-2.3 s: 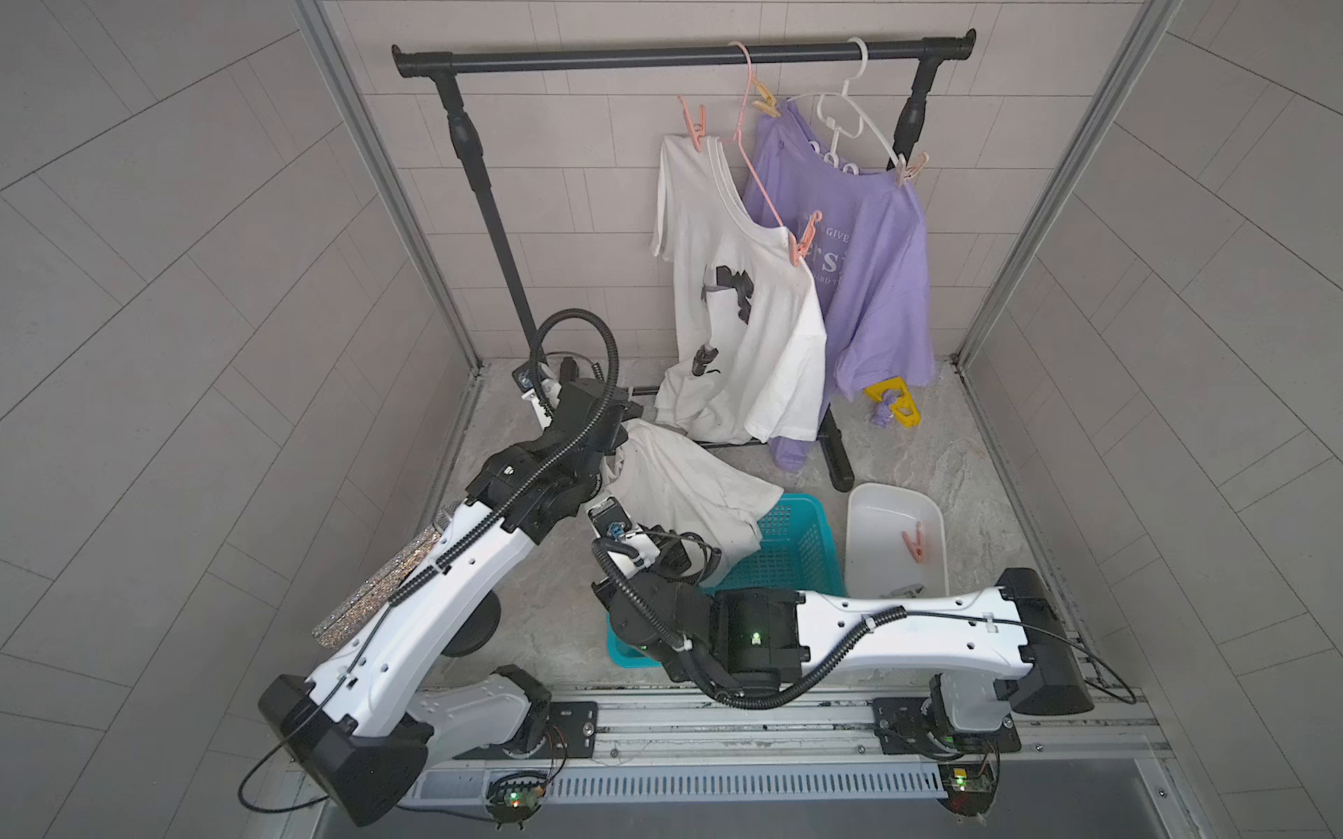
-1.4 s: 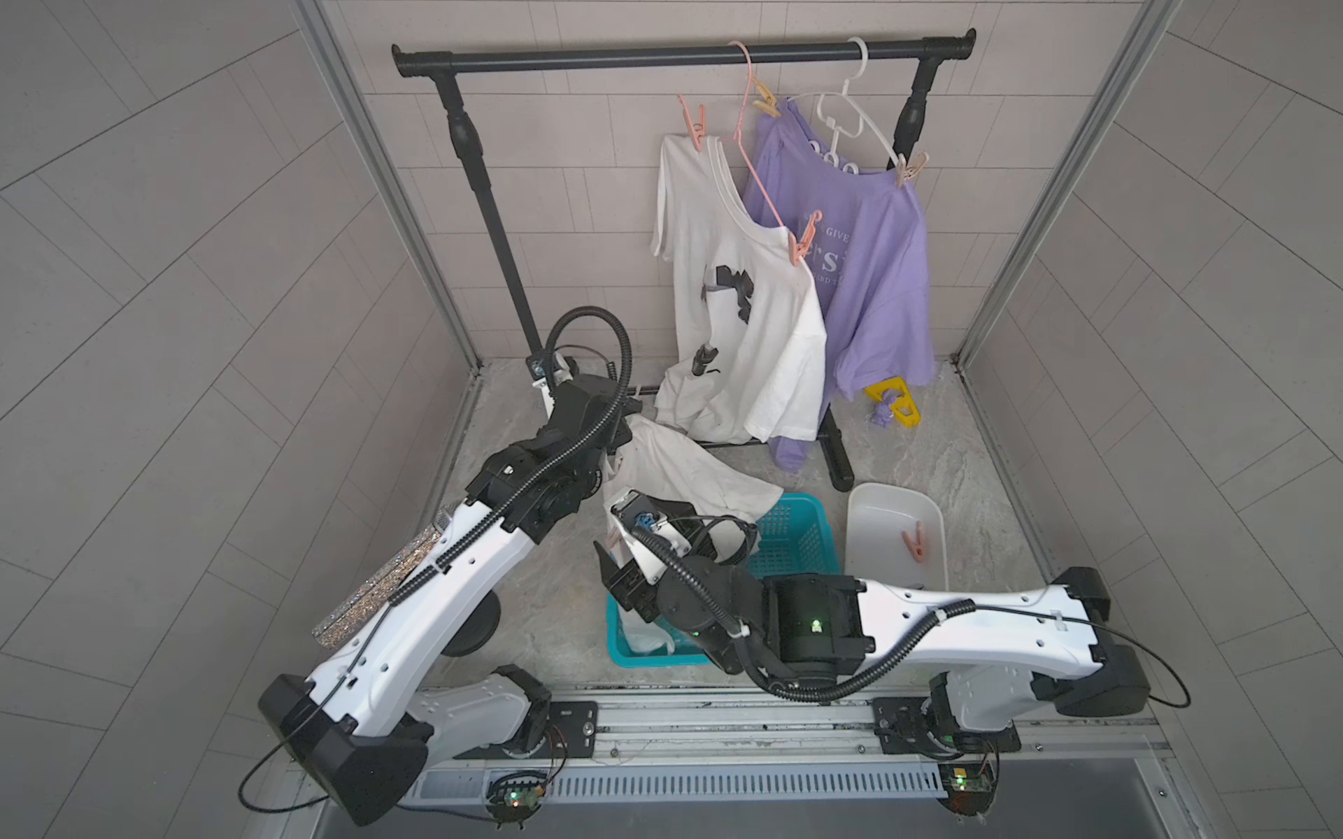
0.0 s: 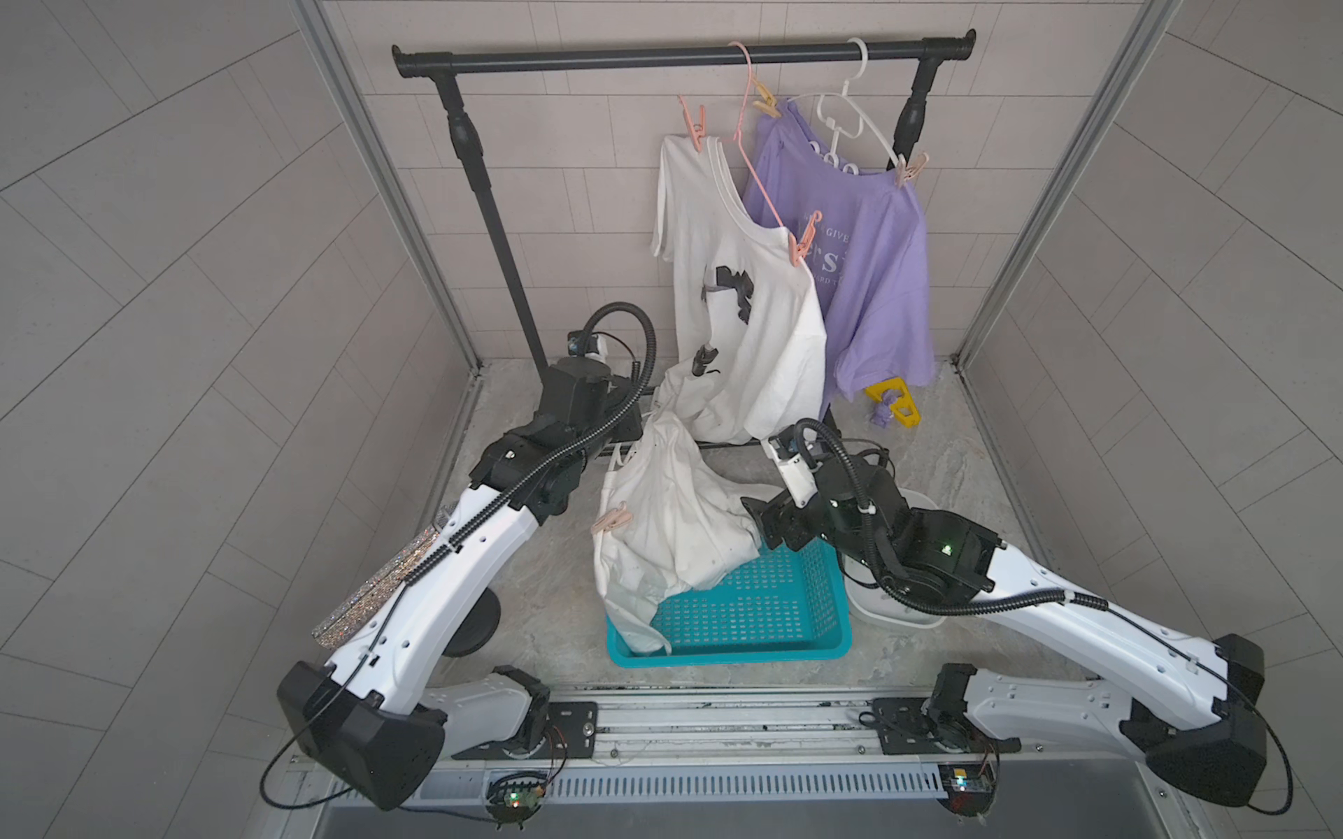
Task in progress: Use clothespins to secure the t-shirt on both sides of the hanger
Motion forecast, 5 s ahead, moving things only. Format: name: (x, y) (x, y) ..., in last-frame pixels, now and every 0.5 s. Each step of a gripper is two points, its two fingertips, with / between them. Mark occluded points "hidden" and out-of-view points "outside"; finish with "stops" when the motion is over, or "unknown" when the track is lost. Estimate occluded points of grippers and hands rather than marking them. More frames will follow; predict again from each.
white plastic hanger: (634, 449) (644, 445) (663, 451) (671, 466) (678, 472) (679, 472) (681, 469) (682, 465) (681, 462) (678, 457) (679, 449)
pale pink clothespin: (613, 520) (598, 514) (588, 516) (581, 526) (581, 529) (582, 527) (583, 522) (583, 516) (581, 510) (583, 500) (590, 482)
gray clothespin: (667, 399) (703, 399) (741, 417) (755, 447) stops
left gripper: (640, 405)/(646, 399) (653, 394)/(655, 388) (676, 405)/(678, 399) (690, 428)/(690, 422) (699, 436)/(699, 428) (700, 436)/(700, 428) (704, 434)/(704, 425) (705, 428)/(705, 421) (704, 425)/(704, 419) (702, 424)/(702, 417) (695, 422)/(695, 412)
right gripper: (741, 499)/(762, 510) (781, 489)/(806, 512) (772, 501)/(799, 472) (774, 501)/(804, 470) (772, 508)/(802, 474) (754, 498)/(786, 475) (751, 492)/(773, 476) (753, 493)/(761, 486) stops

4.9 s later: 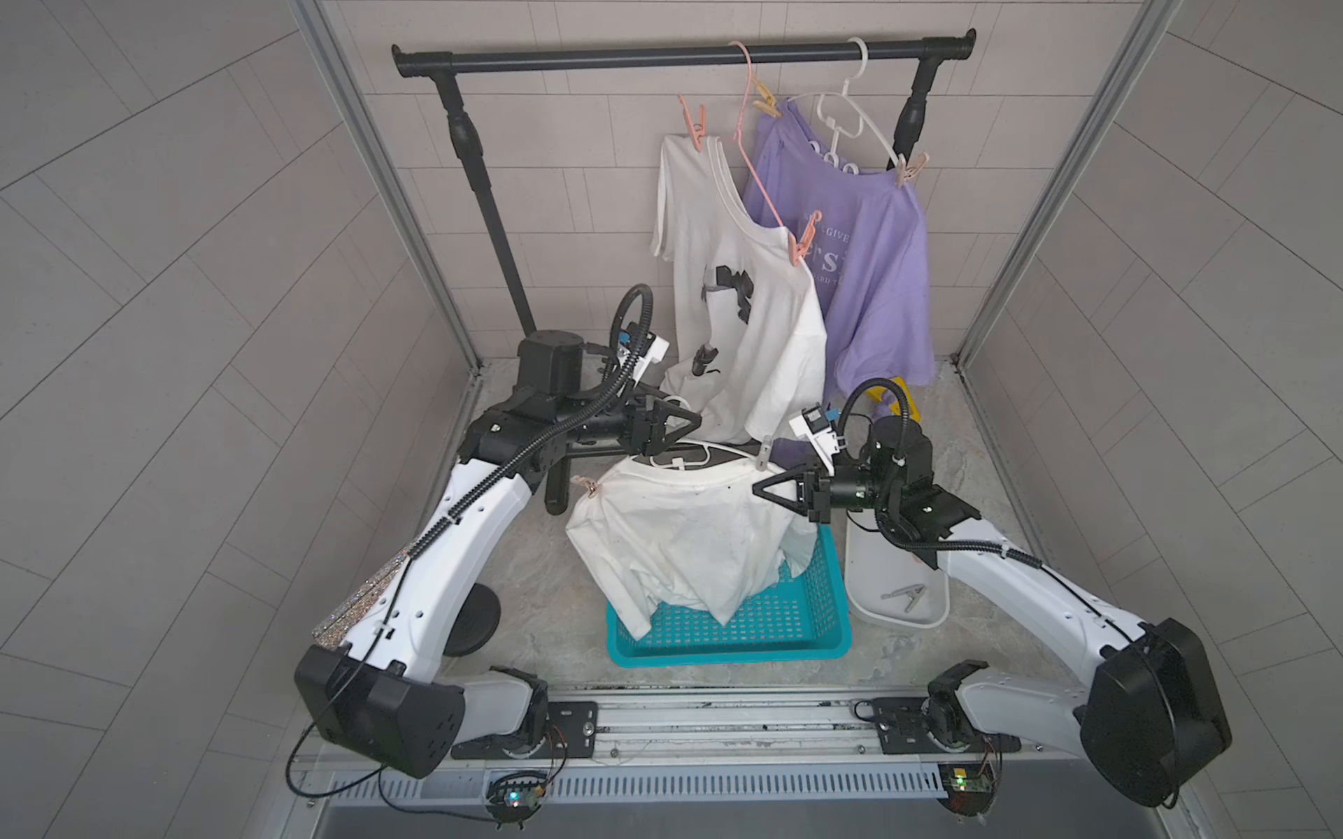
plain white t-shirt: (688, 535) (699, 531) (703, 512) (706, 470) (709, 428) (687, 388) (672, 354) (668, 341) (664, 333) (669, 327) (679, 320)
white plastic hanger: (676, 451) (690, 440) (697, 417) (694, 359) (691, 301) (675, 246) (663, 185) (654, 150) (646, 136) (657, 129) (679, 121)
pale pink clothespin: (585, 485) (611, 470) (621, 443) (624, 377) (627, 311) (611, 256) (598, 197) (599, 164) (600, 151) (610, 139) (627, 127)
gray clothespin: (764, 453) (768, 449) (768, 426) (763, 375) (759, 325) (736, 269) (717, 218) (702, 186) (692, 172) (700, 163) (716, 154)
left gripper: (701, 424)/(701, 415) (669, 413)/(674, 401) (621, 428)/(632, 403) (620, 427)/(630, 405) (619, 426)/(628, 407) (629, 431)/(638, 415) (637, 434)/(645, 419) stops
right gripper: (751, 489)/(755, 485) (758, 489)/(762, 482) (760, 466)/(764, 459) (752, 413)/(757, 408) (744, 361)/(750, 356) (721, 308)/(727, 304) (702, 254)/(710, 250) (687, 216)/(695, 212) (681, 198)/(689, 194) (688, 187)/(697, 184) (703, 178)/(711, 176)

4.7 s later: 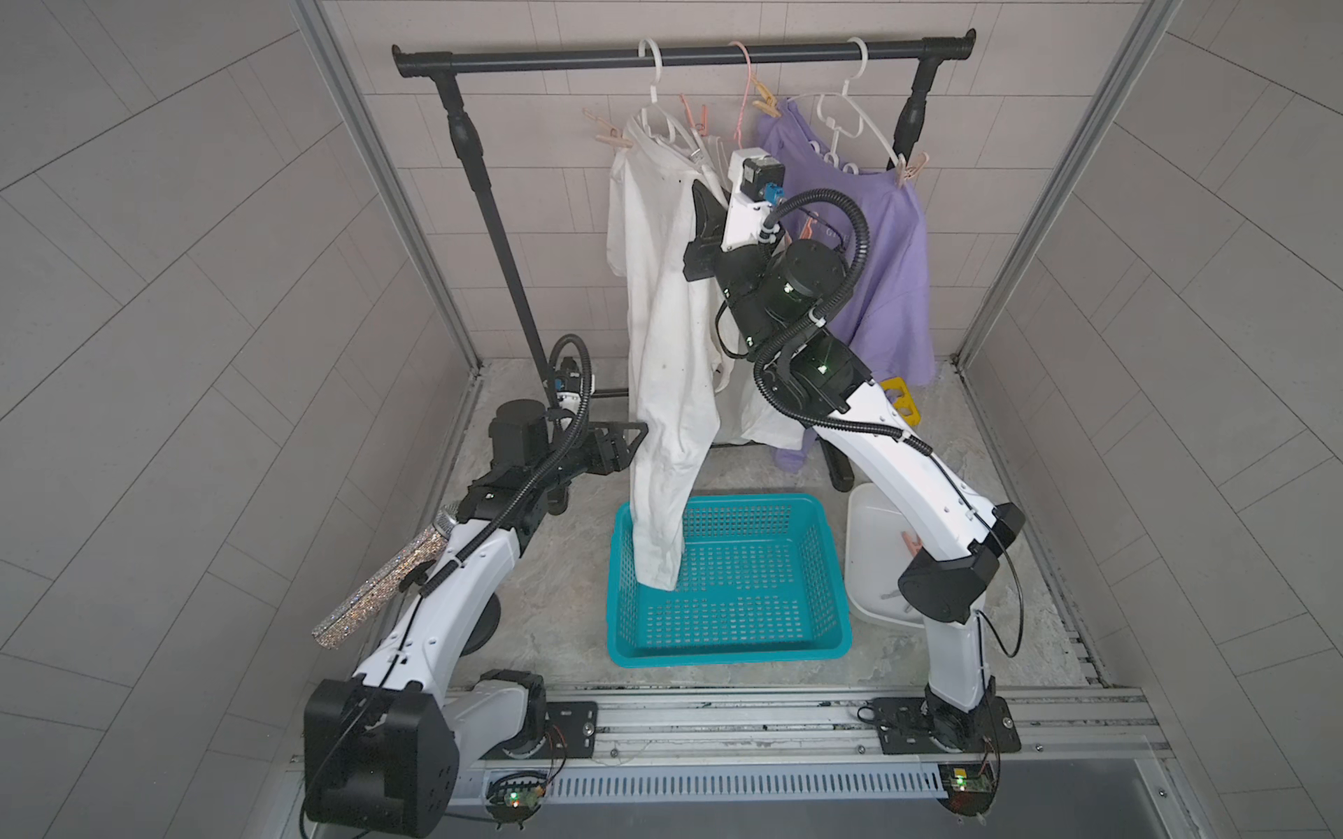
plain white t-shirt: (671, 325) (682, 321) (677, 322) (664, 319) (652, 312) (651, 312) (658, 315) (661, 315) (666, 308) (665, 296) (659, 292)
white plastic hanger: (663, 126) (682, 123) (674, 128) (658, 130) (648, 132) (644, 132) stops
pale pink clothespin: (615, 134) (629, 128) (620, 130) (601, 129) (585, 126) (583, 131) (588, 136) (588, 136) (587, 131) (588, 120) (594, 111)
gray clothespin: (705, 159) (717, 157) (709, 162) (695, 167) (687, 170) (684, 170) (685, 169) (686, 168) (685, 169) (679, 173) (666, 177)
left gripper: (640, 438)/(648, 424) (640, 438)/(648, 425) (640, 438)/(648, 426) (640, 438)/(649, 426) (643, 438)/(651, 426) (646, 439)/(654, 426) (662, 443)/(668, 429) (685, 442)/(691, 430) (703, 428)/(708, 416) (697, 407)/(701, 394) (674, 406)/(678, 393)
right gripper: (692, 182)/(701, 180) (703, 181)/(711, 179) (694, 189)/(702, 187) (679, 197)/(688, 195) (668, 206)/(677, 202) (654, 222)/(674, 222) (675, 289)/(706, 304) (731, 371)/(763, 389) (785, 451)/(817, 466) (820, 487)/(850, 499) (836, 485)/(866, 494)

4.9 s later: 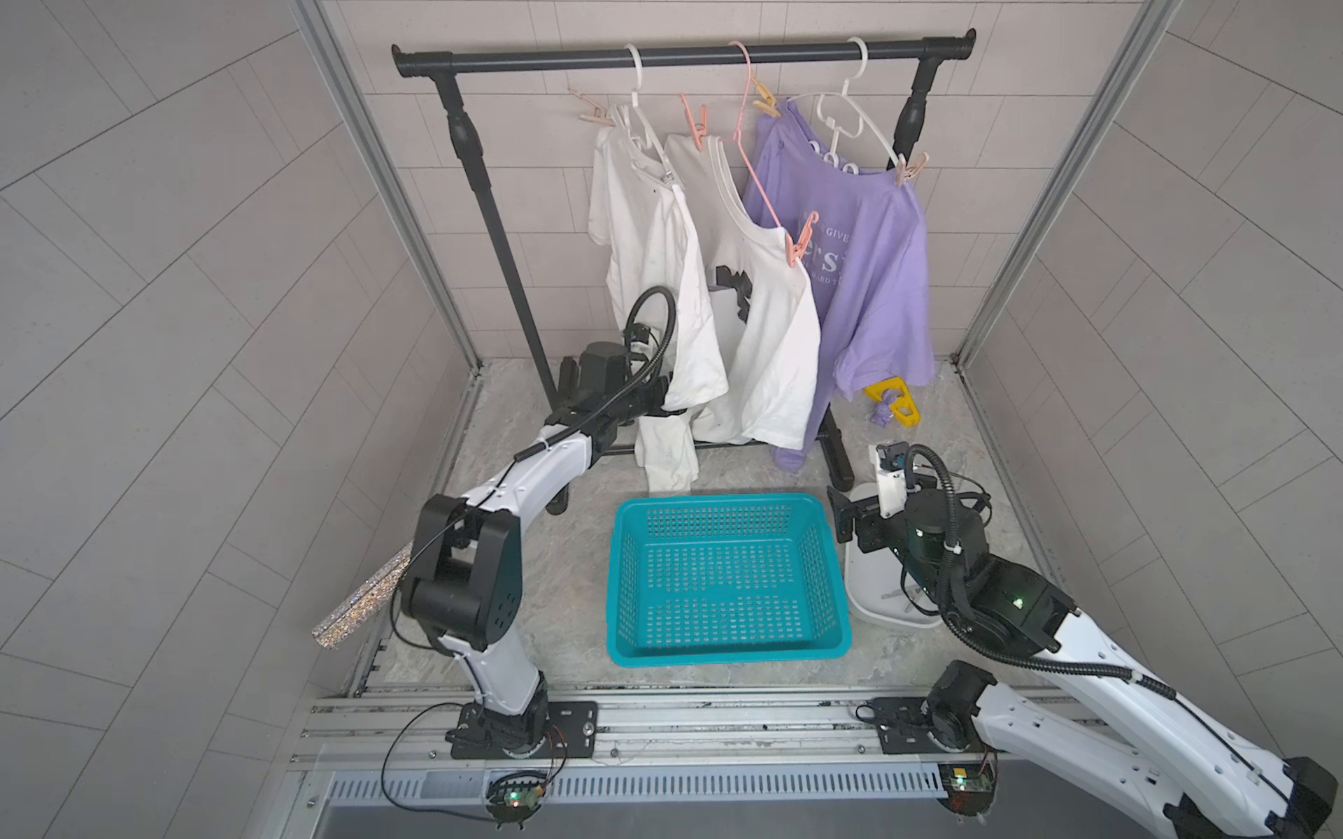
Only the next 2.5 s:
left gripper: (680, 394)/(684, 382) (651, 453)/(655, 438) (602, 495)/(611, 474) (571, 482)/(604, 478) (516, 478)/(585, 472) (510, 478)/(581, 470)
right gripper: (829, 489)/(858, 499) (865, 470)/(898, 472) (858, 482)/(957, 485) (858, 485)/(944, 487) (867, 474)/(949, 478) (871, 472)/(953, 478)

